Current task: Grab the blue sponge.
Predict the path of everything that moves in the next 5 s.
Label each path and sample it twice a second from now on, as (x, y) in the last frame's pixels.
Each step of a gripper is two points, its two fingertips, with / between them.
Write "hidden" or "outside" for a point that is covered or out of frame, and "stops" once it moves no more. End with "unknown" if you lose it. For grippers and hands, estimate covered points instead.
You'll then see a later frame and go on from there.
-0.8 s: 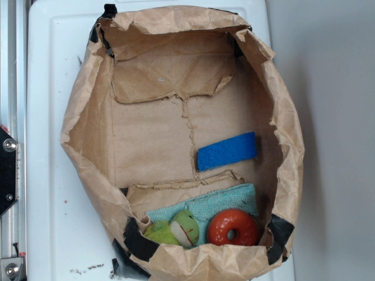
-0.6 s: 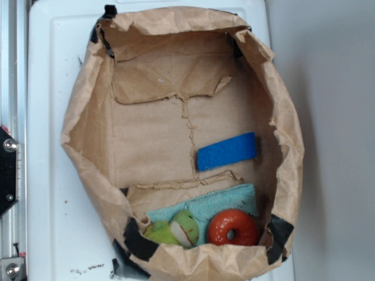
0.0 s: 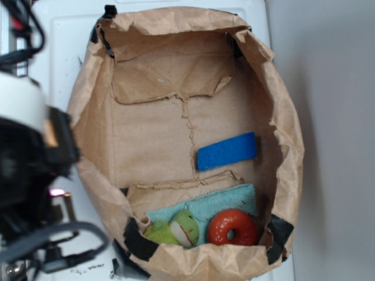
black robot gripper: (66, 214)/(63, 143) (151, 195)/(151, 129) (190, 179)/(190, 118) (191, 180)/(191, 122) (209, 176)/(210, 122) (222, 177)/(223, 123) (229, 181)/(230, 127) (228, 183)/(230, 131) (222, 183)/(225, 136) (229, 187)/(231, 140) (241, 192)/(241, 139)

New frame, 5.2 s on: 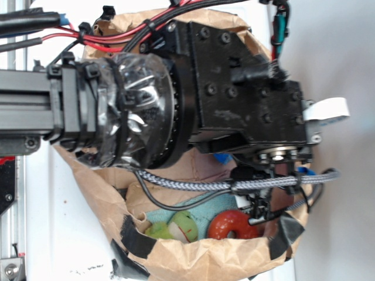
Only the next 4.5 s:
blue sponge: (235, 145) (235, 145) (235, 145) (235, 144) (236, 143) (236, 143) (237, 144) (236, 147) (232, 150) (230, 153)
black robot gripper: (244, 193)/(241, 135) (239, 181)/(229, 127) (234, 169)/(216, 119) (234, 163)/(213, 116) (244, 163)/(224, 116) (253, 166)/(233, 120) (254, 166)/(237, 125) (249, 166)/(235, 130) (243, 167)/(230, 135) (237, 168)/(226, 139)

